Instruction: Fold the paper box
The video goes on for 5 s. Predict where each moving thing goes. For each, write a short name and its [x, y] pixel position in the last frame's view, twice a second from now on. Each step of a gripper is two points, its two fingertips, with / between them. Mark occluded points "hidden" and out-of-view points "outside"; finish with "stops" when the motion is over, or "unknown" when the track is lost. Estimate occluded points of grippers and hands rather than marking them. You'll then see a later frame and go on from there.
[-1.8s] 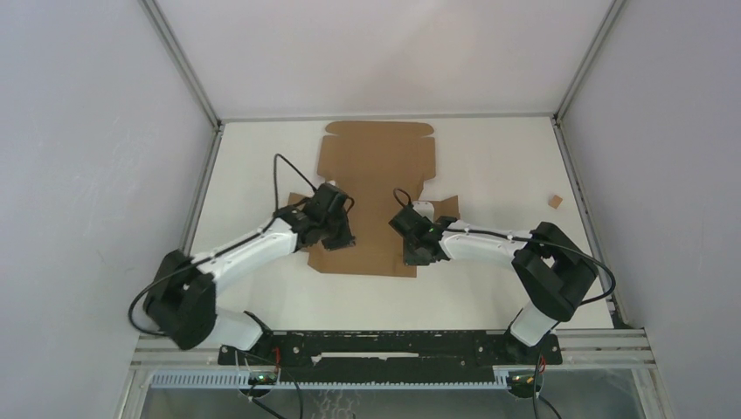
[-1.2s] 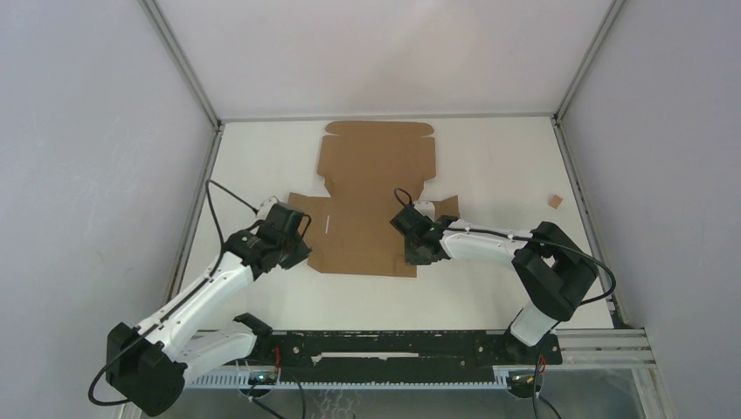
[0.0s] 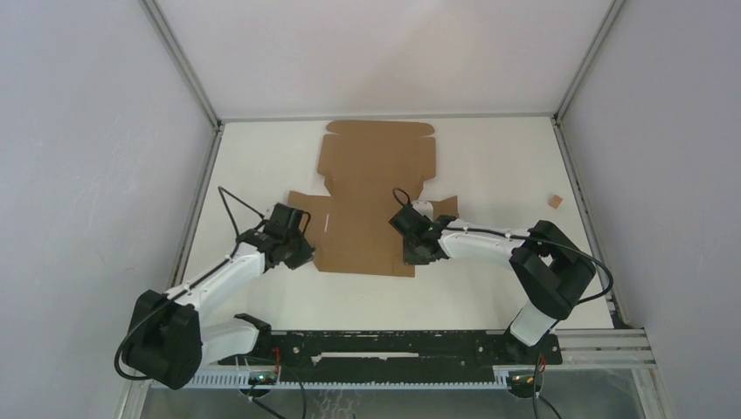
robot's left gripper: [311, 257]/[311, 257] [324, 260]/[324, 260] [329, 257]/[329, 257] [337, 255]/[337, 255] [340, 253]/[340, 253] [341, 252]/[341, 252] [342, 241]/[342, 241] [318, 216]/[327, 211] [306, 258]/[314, 252] [311, 256]/[318, 249] [313, 260]/[320, 251]
robot's right gripper: [411, 261]/[413, 261] [410, 260]/[412, 260] [410, 260]/[412, 260] [409, 260]/[412, 260] [403, 261]/[407, 261] [404, 260]/[408, 260] [405, 246]/[415, 245] [408, 210]/[428, 205] [397, 246]/[416, 236] [414, 239]/[432, 234] [414, 252]/[431, 249]

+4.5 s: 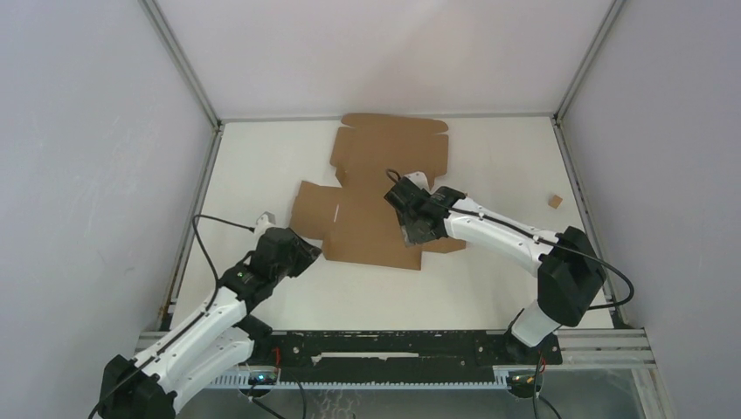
brown cardboard box blank: [382, 193] [382, 193] [382, 193] [380, 193] [370, 191] [363, 190] [357, 190] [360, 190] [366, 191] [380, 191] [381, 190]
robot's left gripper: [311, 256]/[318, 249] [313, 260]/[320, 250] [312, 259]/[321, 246] [317, 262]/[329, 242] [321, 259]/[332, 240] [324, 265]/[336, 245] [326, 263]/[339, 243] [332, 256]/[342, 242] [336, 246]/[337, 245] [338, 235]/[338, 235] [325, 219]/[325, 219]
robot's right gripper: [414, 239]/[433, 234] [413, 253]/[430, 250] [420, 250]/[432, 249] [425, 256]/[427, 256] [415, 245]/[415, 245] [409, 244]/[409, 244] [403, 245]/[403, 245] [397, 243]/[397, 243] [396, 252]/[396, 252] [390, 256]/[395, 257] [409, 213]/[422, 216]

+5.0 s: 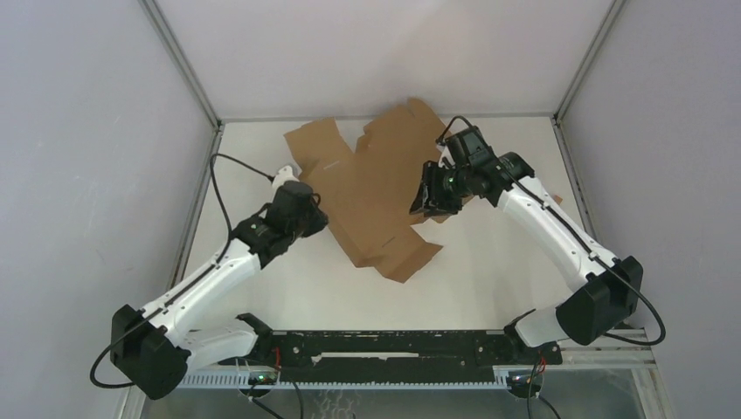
brown cardboard box blank: [381, 190] [396, 210] [388, 212] [387, 215] [377, 223] [372, 220] [374, 220] [376, 224] [379, 228] [375, 225] [373, 225]
robot's left gripper: [325, 216]/[325, 216] [317, 207]/[317, 207] [305, 187]/[305, 187] [312, 186]/[312, 186] [320, 174]/[320, 174] [325, 161]/[325, 161] [335, 158]/[335, 158] [344, 162]/[344, 162] [344, 171]/[344, 171] stops
robot's right gripper: [412, 211]/[425, 214] [428, 195]/[439, 197] [434, 219]/[442, 220] [417, 218]/[424, 220] [398, 244]/[404, 246] [378, 247]/[384, 250] [410, 206]/[414, 210] [427, 200]/[431, 204] [435, 197]/[439, 202] [432, 153]/[434, 160] [433, 120]/[433, 127]

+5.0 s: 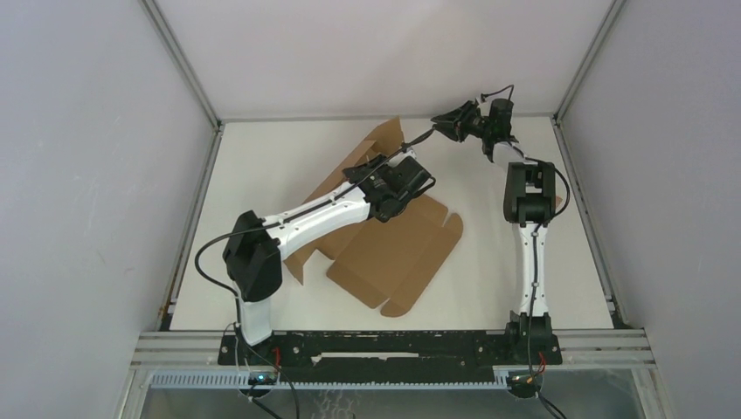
brown cardboard box blank: [373, 226] [376, 235] [379, 237] [378, 238] [378, 239] [377, 240] [378, 240] [380, 242] [382, 244] stops
robot's left gripper: [346, 170]/[346, 170] [351, 174]/[351, 174] [360, 183]/[360, 183] [359, 183]/[359, 183] [357, 182]/[357, 182] [356, 182]/[356, 182] [350, 180]/[350, 180] [348, 179]/[348, 179] [355, 182]/[355, 182] [358, 186]/[358, 186] [360, 188]/[360, 188]
robot's right gripper: [432, 119]/[433, 125] [409, 144]/[410, 151] [411, 150]/[413, 156] [407, 151]/[408, 157] [404, 167]/[405, 171] [404, 165]/[405, 169] [402, 162]/[402, 166] [401, 163]/[401, 166] [401, 182]/[401, 185] [401, 189]/[402, 191] [395, 193]/[399, 192]

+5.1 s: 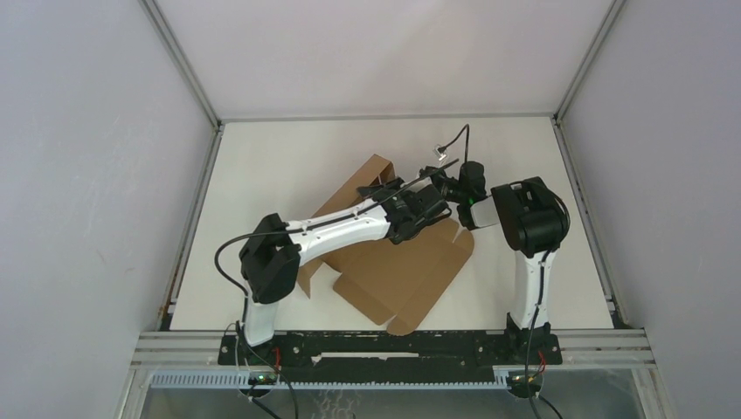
brown cardboard box blank: [384, 247] [386, 244] [388, 242] [389, 241] [391, 239] [390, 242] [389, 248] [378, 261] [370, 269] [358, 271] [356, 274]
robot's left gripper: [361, 189]/[361, 189] [365, 191]/[365, 191] [368, 192]/[368, 192] [370, 193]/[370, 193] [372, 193]/[372, 193] [373, 195]/[373, 195] [375, 194]/[376, 195] [366, 208]/[369, 212] [366, 213]/[372, 218] [366, 213]/[376, 221] [342, 193]/[352, 197]
robot's right gripper: [395, 193]/[399, 192] [391, 193]/[397, 191] [390, 184]/[395, 182] [385, 182]/[389, 180] [382, 182]/[386, 180] [378, 183]/[383, 182] [383, 191]/[387, 190] [384, 202]/[387, 200] [384, 210]/[387, 208] [387, 212]/[388, 211] [386, 216]/[387, 215]

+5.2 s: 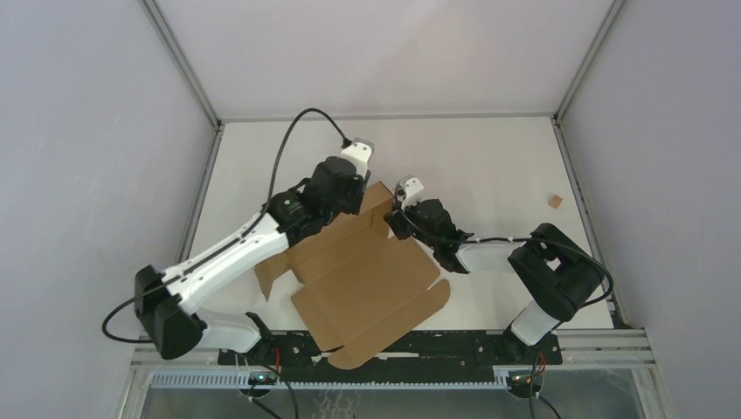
brown cardboard box blank: [355, 275] [354, 274] [351, 272] [341, 265] [332, 257] [335, 259] [339, 253] [338, 254] [332, 257] [335, 260] [340, 265]
robot's left gripper: [351, 188]/[361, 192] [361, 178]/[369, 181] [367, 176]/[373, 178] [368, 173]/[375, 175] [363, 170]/[370, 171] [349, 165]/[355, 165] [346, 168]/[351, 168] [349, 182]/[354, 182] [353, 191]/[357, 190] [349, 191]/[354, 191] [338, 177]/[343, 176]
robot's right gripper: [386, 216]/[386, 216] [384, 216]/[385, 216] [379, 215]/[382, 213] [373, 214]/[376, 212] [373, 209]/[374, 208] [371, 204]/[371, 204] [371, 202]/[372, 201] [375, 209]/[376, 208] [375, 218]/[376, 217] [375, 217]/[376, 216] [370, 211]/[370, 211]

